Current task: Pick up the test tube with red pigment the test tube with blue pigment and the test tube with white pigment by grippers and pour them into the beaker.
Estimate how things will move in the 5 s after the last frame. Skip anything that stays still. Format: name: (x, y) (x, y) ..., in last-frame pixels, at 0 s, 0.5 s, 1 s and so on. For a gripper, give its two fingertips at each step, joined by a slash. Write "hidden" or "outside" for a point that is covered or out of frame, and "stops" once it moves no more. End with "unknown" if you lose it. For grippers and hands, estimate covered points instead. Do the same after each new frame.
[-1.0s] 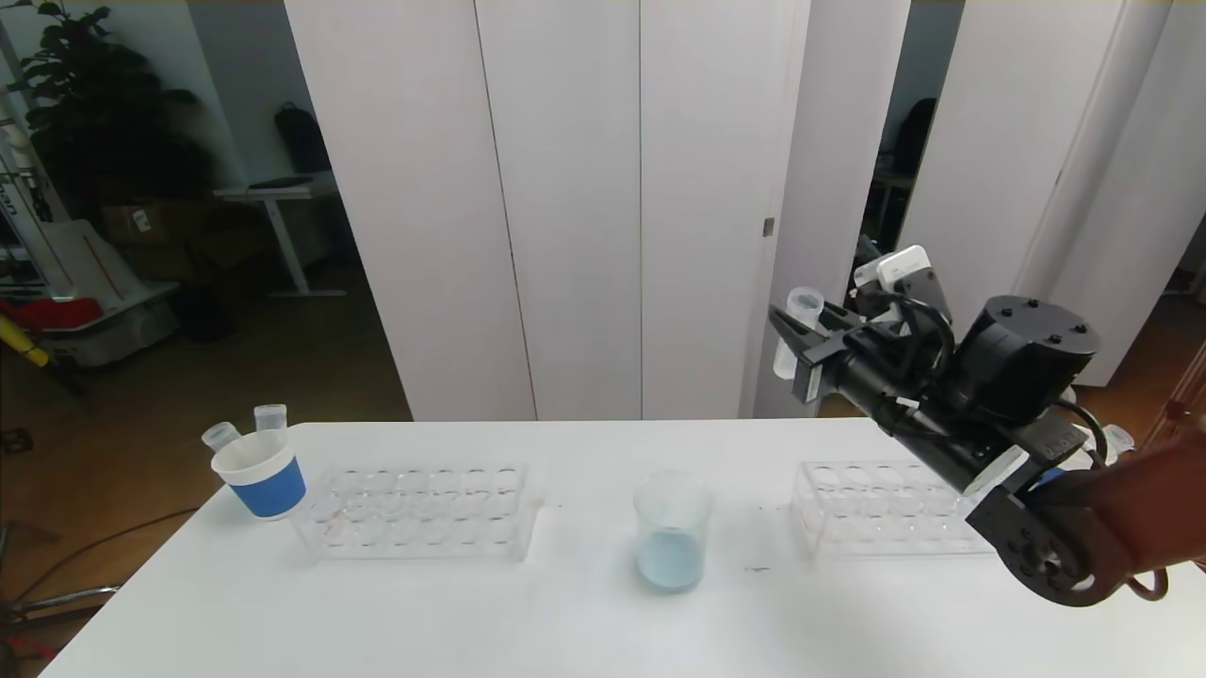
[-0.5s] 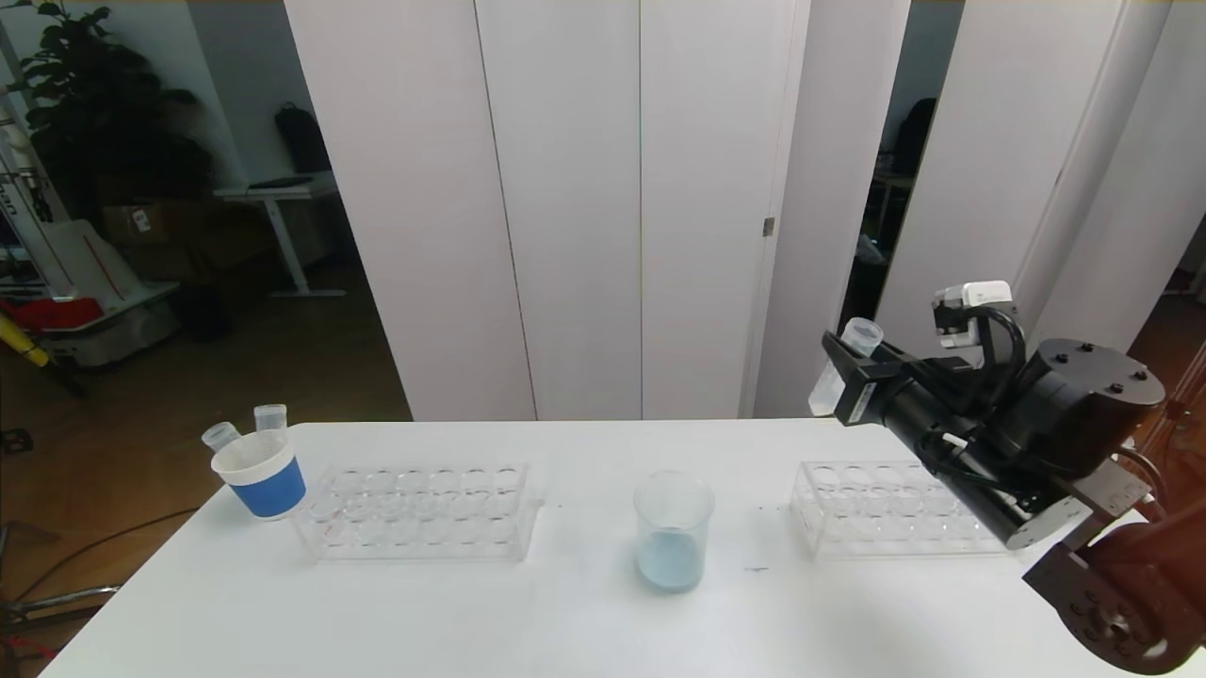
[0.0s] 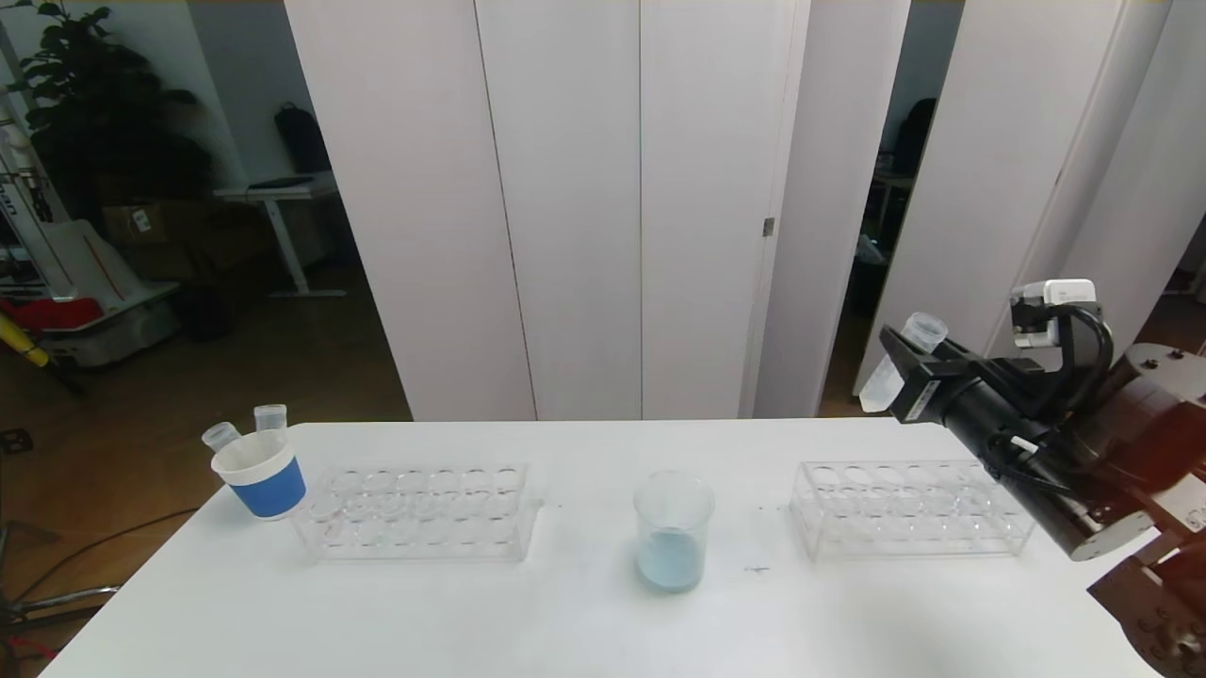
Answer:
clear plastic test tube: (901, 363) (1025, 317) (1161, 294) (1134, 345) (1107, 397) (1088, 437) (1078, 449) (1067, 454) stops
clear plastic test tube: hidden (1080, 465) (1080, 465) (1078, 464) (1075, 462) (1070, 459) (1059, 454) stops
robot's right gripper: (891, 334)/(919, 333) (1014, 286)/(1045, 286) (1164, 262)/(1202, 265) (1162, 323)/(1197, 329) (1112, 374)/(1144, 380) (1103, 405)/(1133, 410) (1103, 412)/(1134, 418) (1071, 402)/(1172, 420) (1118, 351)/outside outside outside

